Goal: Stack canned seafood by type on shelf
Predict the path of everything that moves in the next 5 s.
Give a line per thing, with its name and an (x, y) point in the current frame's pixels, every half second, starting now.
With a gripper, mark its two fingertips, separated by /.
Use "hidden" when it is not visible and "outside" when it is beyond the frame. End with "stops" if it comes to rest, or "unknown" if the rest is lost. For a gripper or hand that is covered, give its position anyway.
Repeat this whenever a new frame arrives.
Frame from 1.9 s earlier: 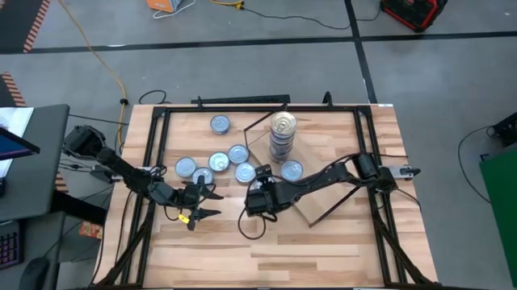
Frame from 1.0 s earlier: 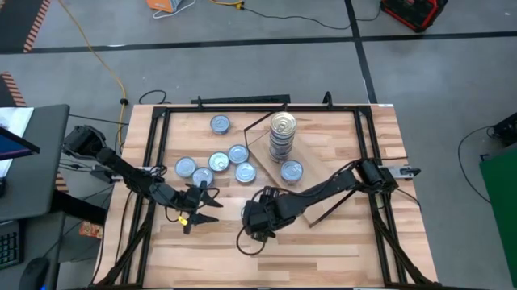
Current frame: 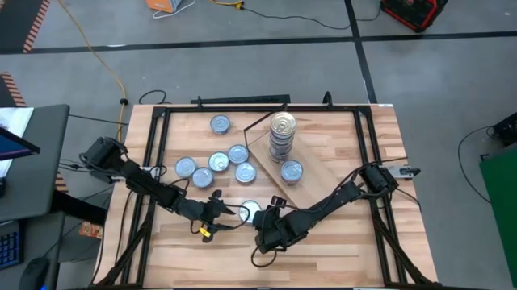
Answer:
silver-lidded blue seafood can: (250, 212) (245, 212) (241, 211) (237, 211) (236, 211) (234, 208) (236, 206) (234, 213) (233, 219) stops
robot's left gripper: (235, 215)/(233, 227) (230, 211)/(229, 223) (230, 213)/(228, 225) (228, 212)/(226, 225) (222, 213)/(220, 226) (223, 212)/(221, 225) (223, 213)/(222, 225) (224, 219)/(222, 231) stops
robot's right gripper: (259, 223)/(263, 213) (255, 225)/(258, 214) (246, 224)/(245, 214) (246, 220)/(244, 213) (246, 223)/(240, 213) (243, 215)/(240, 210) (246, 221)/(246, 220) (246, 222)/(245, 219) (246, 232)/(249, 216) (237, 229)/(244, 212) (239, 228)/(246, 211)

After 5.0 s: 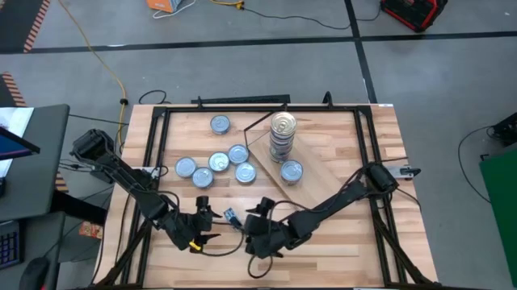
silver-lidded blue seafood can: (233, 218) hidden hidden hidden hidden (281, 179) (290, 170) stops
robot's left gripper: (222, 218)/(221, 233) (233, 214)/(228, 229) (239, 215)/(230, 229) (235, 211)/(230, 219) (257, 205)/(254, 211) (279, 174)/(278, 180) (289, 161)/(288, 166) (291, 166)/(289, 172) (290, 167)/(288, 175) (293, 169)/(288, 180) (291, 172)/(285, 185)
robot's right gripper: (239, 228)/(246, 211) (260, 217)/(267, 202) (265, 213)/(272, 197) (266, 212)/(272, 196) (276, 202)/(282, 185) (288, 186)/(294, 170) (301, 165)/(309, 149) stops

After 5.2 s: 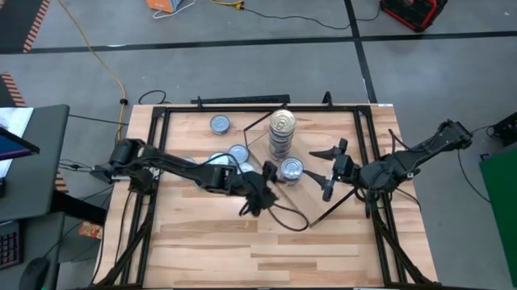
silver-lidded blue seafood can: (203, 178) (203, 178) (203, 178) (203, 178) hidden (203, 184) hidden hidden hidden (204, 206) (204, 207)
robot's left gripper: (285, 182)/(279, 196) (272, 217)/(263, 232) (251, 218)/(244, 234) (213, 178)/(216, 192) (204, 178)/(208, 191) (212, 207)/(209, 221) (219, 200)/(221, 213) (207, 190)/(209, 204) (203, 194)/(205, 209) (202, 198)/(202, 213) (197, 197)/(197, 211)
robot's right gripper: (303, 169)/(310, 152) (302, 174)/(306, 158) (296, 185)/(299, 168) (296, 186)/(300, 169) (296, 186)/(300, 169) (296, 186)/(300, 169) (296, 184)/(299, 168) (303, 188)/(305, 171) (283, 210)/(285, 193) (263, 227)/(265, 209) (256, 233)/(257, 216)

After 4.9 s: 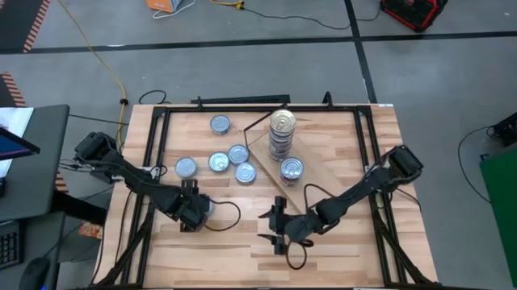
silver-lidded blue seafood can: (204, 207) (204, 207) (204, 207) (204, 205) (206, 201) (207, 199) (209, 196) (211, 198) (213, 200) stops
robot's left gripper: (198, 196)/(197, 211) (196, 195)/(197, 206) (196, 197)/(198, 201) (197, 198)/(198, 199) (201, 189)/(201, 189) (203, 187)/(203, 187) (207, 183)/(207, 183) (209, 188)/(209, 188) (217, 195)/(217, 195) (213, 200)/(213, 200) (207, 203)/(207, 211)
robot's right gripper: (257, 234)/(259, 216) (257, 234)/(258, 216) (257, 233)/(257, 215) (257, 233)/(257, 215) (249, 233)/(249, 215) (248, 237)/(247, 220) (249, 235)/(248, 218) (237, 224)/(236, 207) stops

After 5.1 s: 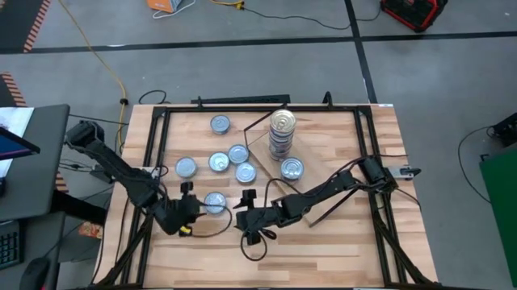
robot's left gripper: (207, 205)/(207, 212) (208, 209)/(207, 215) (211, 211)/(210, 213) (213, 208)/(212, 210) (215, 203)/(213, 207) (215, 209)/(215, 209) (211, 211)/(211, 211) (211, 211)/(211, 211) (208, 222)/(208, 223) (221, 204)/(216, 219) (223, 201)/(215, 215)
robot's right gripper: (234, 226)/(233, 208) (228, 223)/(227, 205) (228, 224)/(226, 206) (229, 223)/(228, 205) (229, 224)/(228, 205) (229, 224)/(228, 206) (231, 224)/(230, 206) (230, 221)/(230, 202) (241, 215)/(242, 196) (254, 207)/(256, 188) (264, 205)/(267, 186)

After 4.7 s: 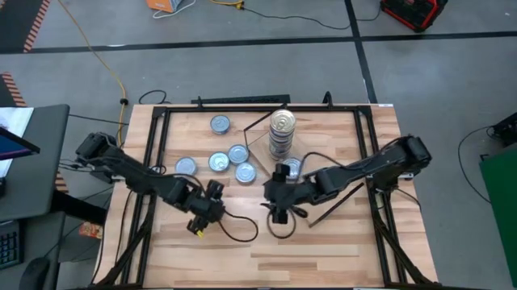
silver-lidded blue seafood can: hidden hidden hidden hidden hidden (213, 201) (215, 198) (218, 194) (210, 197) (204, 196) hidden
robot's left gripper: (222, 203)/(215, 217) (223, 200)/(215, 214) (221, 200)/(215, 210) (218, 205)/(218, 206) (214, 205)/(213, 212) (213, 205)/(212, 211) (210, 208)/(207, 213) (212, 202)/(212, 202) (207, 207)/(207, 207) (210, 217)/(210, 217) (214, 191)/(211, 207)
robot's right gripper: (261, 205)/(263, 186) (263, 208)/(265, 189) (267, 222)/(267, 202) (276, 222)/(276, 203) (271, 223)/(272, 204) (270, 222)/(271, 203) (269, 221)/(270, 202) (268, 221)/(270, 202) (268, 220)/(269, 202) (267, 219)/(269, 200) (272, 221)/(273, 203)

